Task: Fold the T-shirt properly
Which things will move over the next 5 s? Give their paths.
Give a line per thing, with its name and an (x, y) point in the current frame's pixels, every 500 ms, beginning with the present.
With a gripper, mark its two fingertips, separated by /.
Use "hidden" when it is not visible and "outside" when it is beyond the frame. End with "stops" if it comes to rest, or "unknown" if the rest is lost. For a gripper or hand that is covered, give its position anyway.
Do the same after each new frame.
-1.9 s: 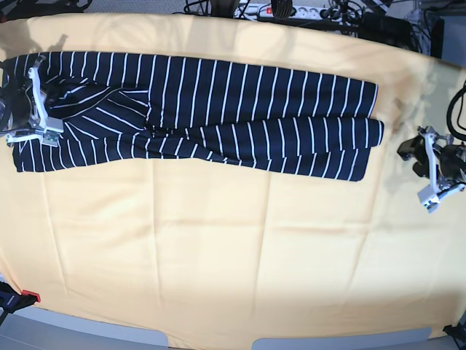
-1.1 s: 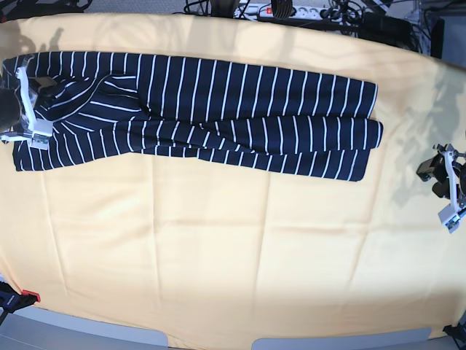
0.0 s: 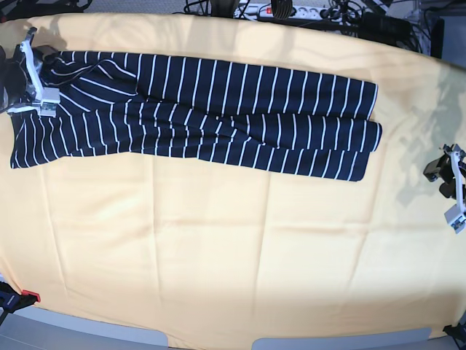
navy striped T-shirt: (190, 113) (189, 113) (189, 113) (189, 113) (189, 113) (189, 113) (198, 119) (208, 122) (197, 121) (167, 120) (159, 119)
robot's left gripper: (441, 192)/(426, 176) (451, 201)/(436, 187) outside/(451, 203) (426, 150)/(411, 147) (400, 143)/(384, 140) (361, 143)/(347, 141) (345, 143)/(344, 142) (382, 164)/(381, 164) (358, 172)/(357, 171) (251, 152)/(250, 151) (210, 156)/(207, 152)
robot's right gripper: (55, 51)/(53, 58) (54, 103)/(52, 112) (75, 110)/(74, 110) (79, 110)/(78, 111) (79, 110)/(78, 110) (79, 110)/(78, 110) (83, 110)/(83, 111) (101, 118)/(101, 118) (110, 119)/(109, 120) (114, 120)/(113, 121) (114, 120)/(113, 121)

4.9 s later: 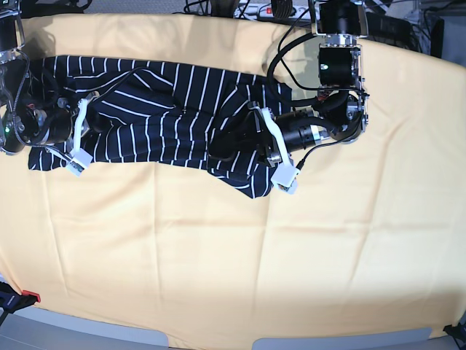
robot's left gripper: (214, 156)/(213, 155) (199, 159)/(185, 141) (170, 131)/(158, 111) (193, 160)/(193, 159) (242, 162)/(242, 162) (192, 148)/(191, 147) (182, 149)/(181, 148) (216, 137)/(216, 136) (229, 136)/(228, 136) stops
robot's right gripper: (114, 120)/(113, 121) (117, 118)/(112, 123) (117, 118)/(112, 123) (117, 117)/(112, 122) (117, 117)/(112, 122) (117, 117)/(112, 122) (110, 150)/(105, 157) (27, 151)/(8, 157) (24, 131)/(15, 127) (38, 123)/(26, 118) (34, 124)/(21, 119)

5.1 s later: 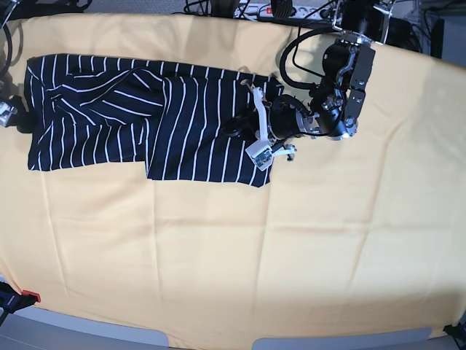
navy striped T-shirt: (154, 120) (154, 120) (154, 120) (146, 122) (127, 129) (108, 136) (96, 147) (100, 153) (122, 146) (138, 143) (147, 146)
robot's left gripper: (228, 134)/(227, 133) (228, 133)/(228, 133) (228, 134)/(228, 133) (228, 134)/(228, 133) (228, 137)/(228, 137) (252, 180)/(252, 179) (292, 152)/(292, 152) (290, 144)/(289, 144) (287, 144)/(287, 144) (288, 141)/(287, 141) (276, 134)/(276, 133)
robot's right gripper: (38, 125)/(25, 120) (75, 124)/(66, 121) (67, 118)/(57, 116) (81, 116)/(72, 115) (72, 106)/(71, 106) (32, 143)/(31, 143) outside (54, 181)/(52, 182) (153, 171)/(152, 173) (199, 145)/(185, 171) (189, 167)/(176, 195)

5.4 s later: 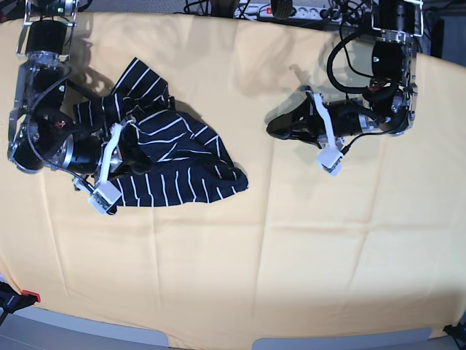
navy striped T-shirt: (154, 148) (154, 148) (155, 148) (159, 142) (162, 139) (161, 139) (161, 139) (157, 139) (151, 140) (141, 134) (132, 125)
robot's left gripper: (271, 133)/(271, 133) (273, 132)/(272, 131) (272, 132)/(272, 131) (269, 135)/(268, 134) (259, 121)/(258, 120) (204, 57)/(204, 57) (178, 70)/(178, 69) (174, 72)/(174, 71) (176, 95)/(176, 94) (193, 162)/(192, 161) (213, 193)/(213, 192)
robot's right gripper: (154, 169)/(153, 170) (143, 165)/(142, 166) (135, 150)/(134, 151) (203, 102)/(202, 103) (173, 161)/(172, 162) (135, 220)/(134, 221) (133, 207)/(132, 207) (129, 204)/(128, 204) (119, 183)/(118, 184) (115, 135)/(115, 135) (92, 96)/(92, 97)

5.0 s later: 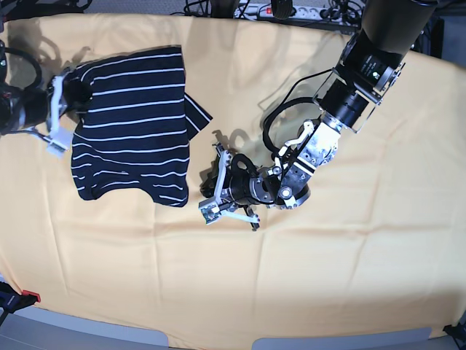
robot's left gripper: (213, 193)/(213, 192) (223, 203)/(223, 202) (249, 223)/(249, 222) (241, 178)/(240, 177) (242, 148)/(242, 148) (302, 66)/(302, 66) outside outside outside outside outside
robot's right gripper: (92, 96)/(92, 97) (68, 105)/(67, 106) (95, 78)/(94, 79) (58, 97)/(57, 97) (40, 117)/(39, 117) (30, 71)/(29, 71) outside outside outside outside outside

